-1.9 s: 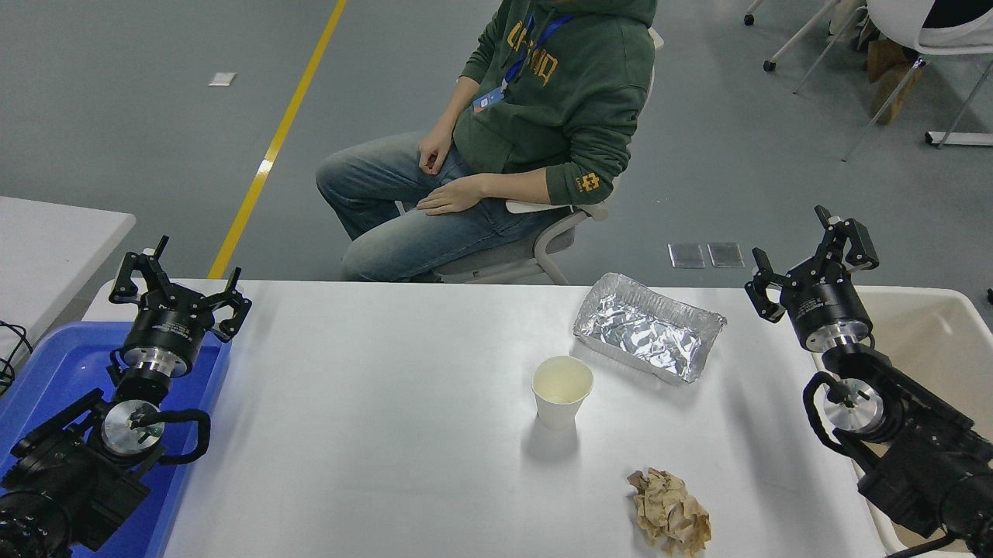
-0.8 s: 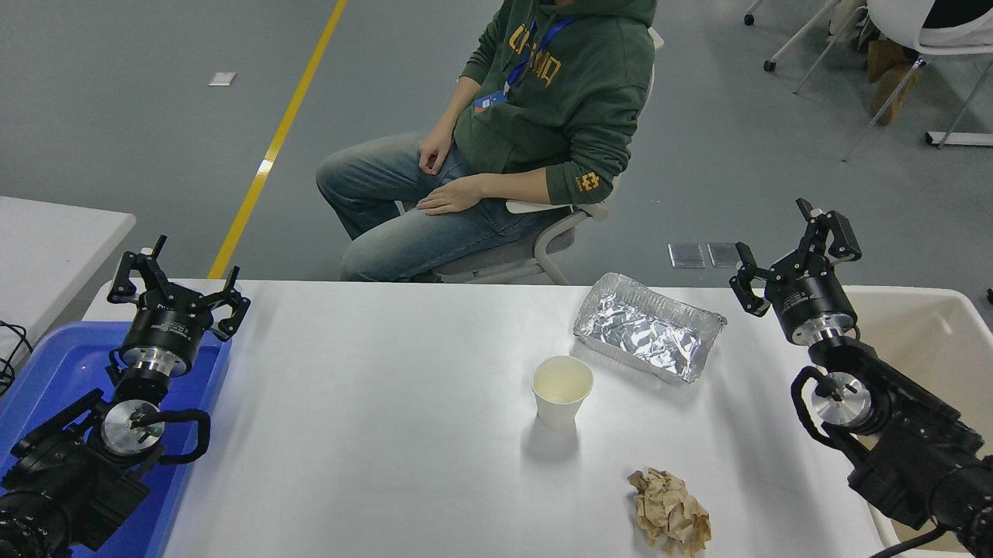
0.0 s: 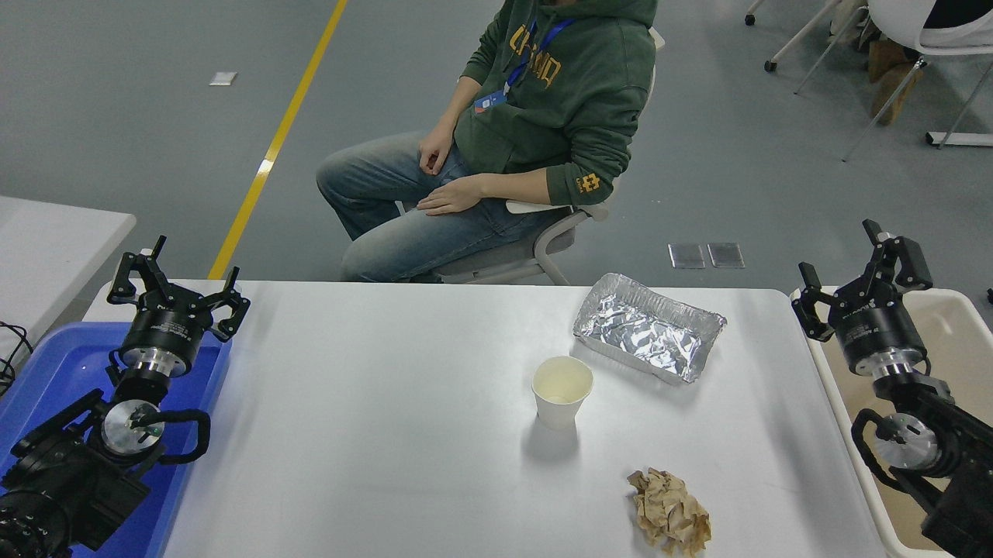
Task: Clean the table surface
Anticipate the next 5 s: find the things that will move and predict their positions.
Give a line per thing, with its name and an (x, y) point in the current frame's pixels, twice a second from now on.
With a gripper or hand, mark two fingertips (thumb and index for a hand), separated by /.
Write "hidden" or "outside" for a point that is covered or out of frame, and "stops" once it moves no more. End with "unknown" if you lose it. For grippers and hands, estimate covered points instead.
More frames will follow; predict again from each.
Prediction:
human hand on the right: (430, 195)/(417, 206) (430, 195)/(417, 206) (428, 195)/(416, 206) (451, 8)/(435, 7) (417, 184)/(402, 200) (425, 185)/(416, 202) (425, 183)/(418, 200) (427, 171)/(420, 191) (535, 10)/(520, 8) (534, 2)/(519, 0) (529, 1)/(511, 0)
robot's right gripper: (874, 216)/(812, 254) (835, 243)/(787, 289) (814, 232)/(782, 289) (731, 277)/(738, 324) (646, 318)/(678, 339) (585, 340)/(632, 349) (569, 352)/(623, 358) (556, 377)/(614, 383) (550, 385)/(597, 390) (568, 380)/(585, 380) (569, 375)/(569, 375)

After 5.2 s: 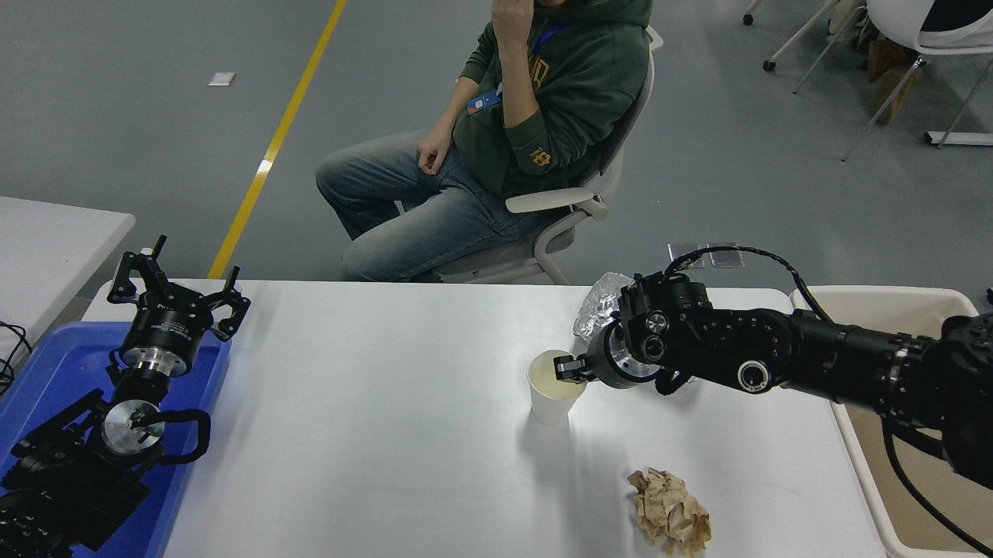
white paper cup: (555, 384) (569, 380) (643, 328) (725, 286) (809, 267) (864, 279) (893, 290) (906, 318) (933, 357) (965, 392) (970, 414)
human hand on the right: (526, 0)/(507, 0) (532, 0)/(514, 0) (527, 0)/(511, 0) (526, 0)/(508, 0) (518, 1)/(497, 3) (506, 0)/(483, 0) (510, 0)/(487, 0) outside outside outside outside
robot's right gripper: (568, 377)/(568, 377) (586, 368)/(586, 368) (651, 326)/(651, 326) (756, 275)/(756, 275) (843, 250)/(843, 250) (894, 273)/(894, 273) (923, 290)/(923, 290) (936, 320)/(936, 320) (951, 362)/(951, 362) outside outside

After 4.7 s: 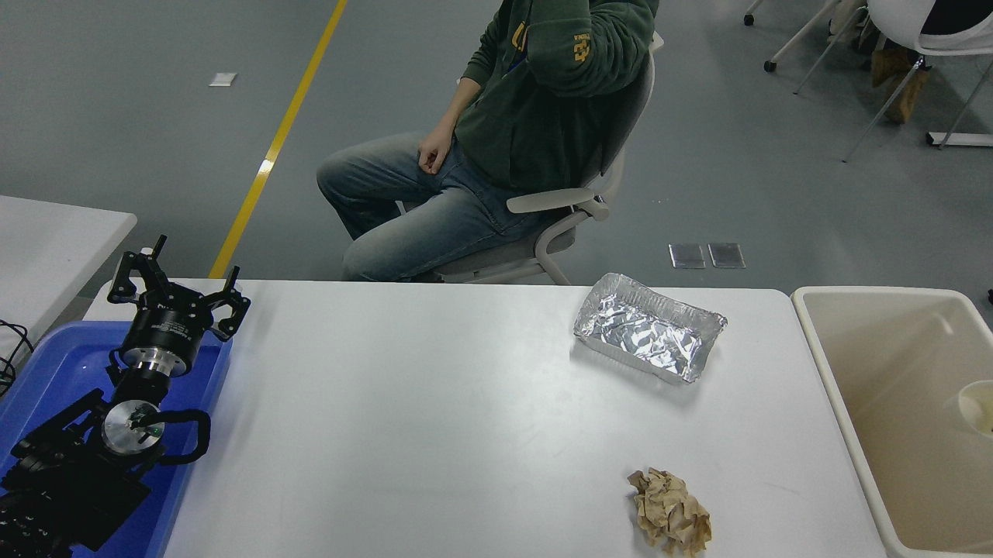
robot's right gripper: outside outside (942, 398)/outside (933, 383)/outside (948, 341)/outside (956, 282)/(949, 337) (906, 243)/(866, 295) (847, 249)/(792, 291) (836, 260)/(779, 295) (822, 245)/(764, 279) (809, 238)/(751, 274)

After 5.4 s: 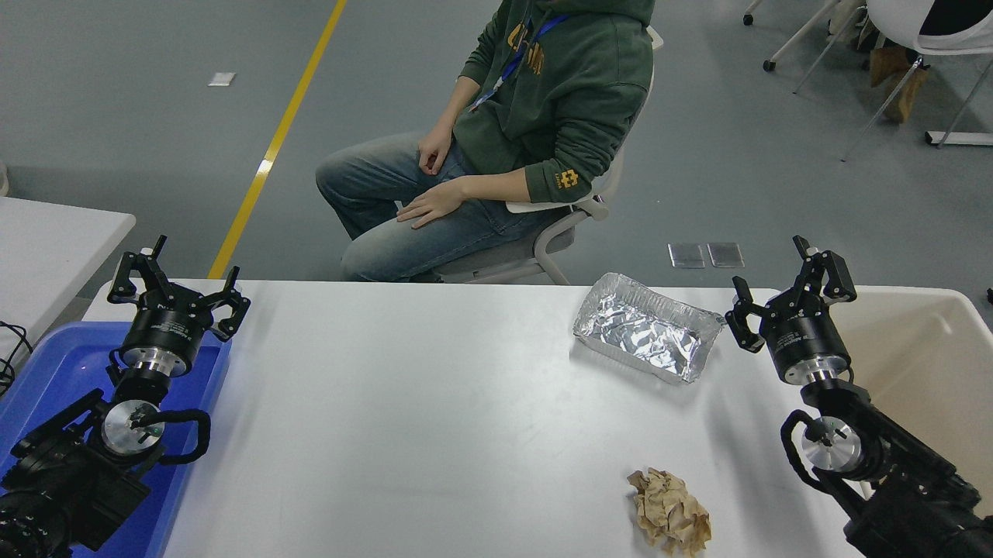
human hand on the right: (411, 203)/(397, 215) (411, 203)/(397, 215) (412, 202)/(398, 215) (409, 203)/(394, 221) (399, 209)/(390, 233) (399, 213)/(392, 236) (396, 222)/(394, 243) stops
robot's right gripper: (802, 233)/(744, 269) (800, 214)/(747, 262) (759, 220)/(743, 280) (733, 244)/(750, 300) (703, 286)/(747, 324) (708, 316)/(763, 339) (675, 314)/(726, 336) (671, 325)/(718, 342) (685, 343)/(705, 350) (697, 345)/(697, 345) (693, 339)/(693, 339)

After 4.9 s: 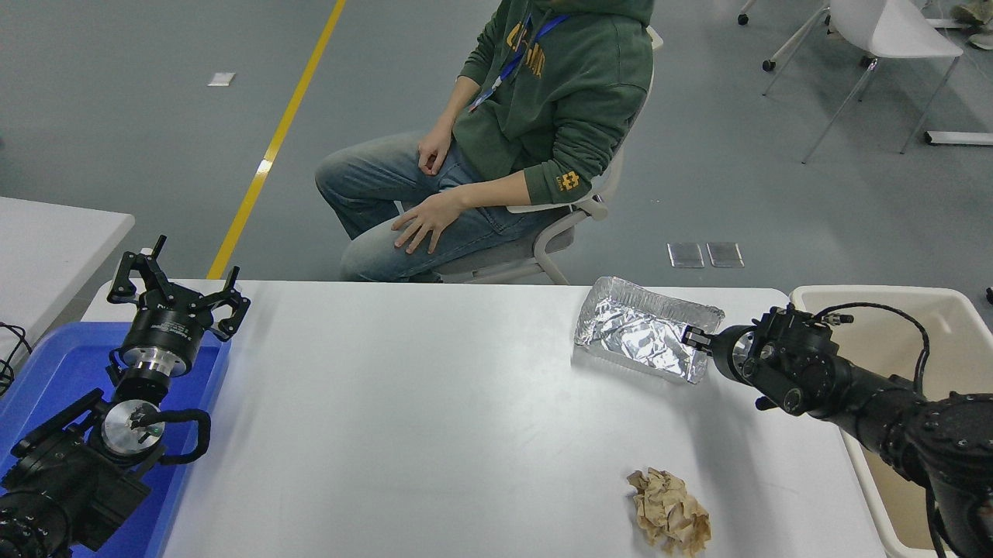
aluminum foil tray: (647, 329) (639, 306) (647, 280) (696, 247) (784, 231) (877, 270) (909, 320) (926, 360) (936, 397) (954, 418) (936, 408)
robot's right gripper: (696, 341)/(696, 341) (688, 322)/(688, 322) (692, 306)/(692, 306) (730, 268)/(730, 268) (835, 241)/(835, 241) (939, 297)/(939, 297) (974, 347)/(974, 347) outside outside outside outside

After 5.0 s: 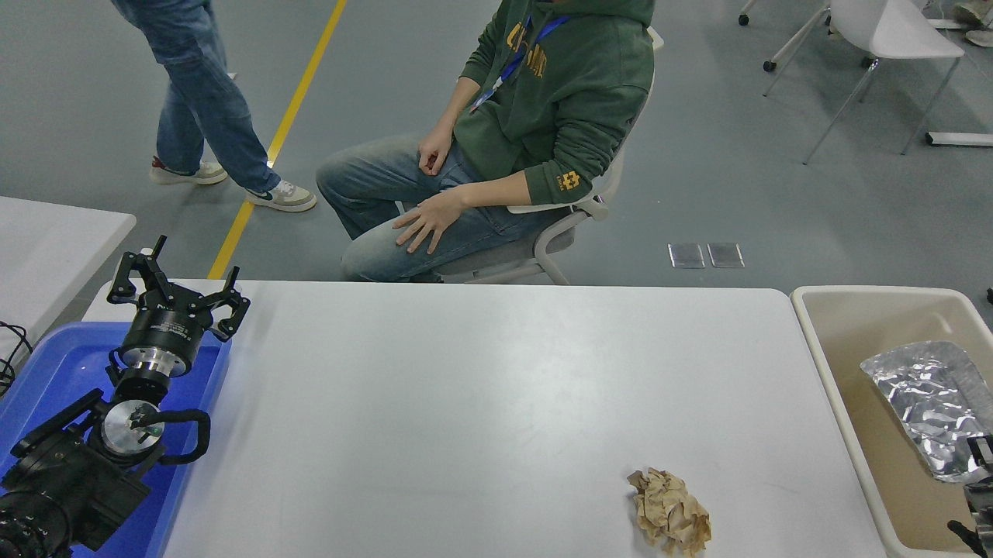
aluminum foil tray: (936, 408) (897, 415) hidden hidden hidden hidden hidden hidden hidden hidden hidden
robot's right gripper: outside (960, 419)/(985, 481) (957, 411)/(981, 473) (978, 389)/outside (961, 345)/(958, 405) (879, 250)/(837, 302) (832, 210)/(775, 254) (805, 211)/(752, 252) (798, 204)/(745, 245) (804, 191)/(750, 241) (781, 184)/(742, 248)

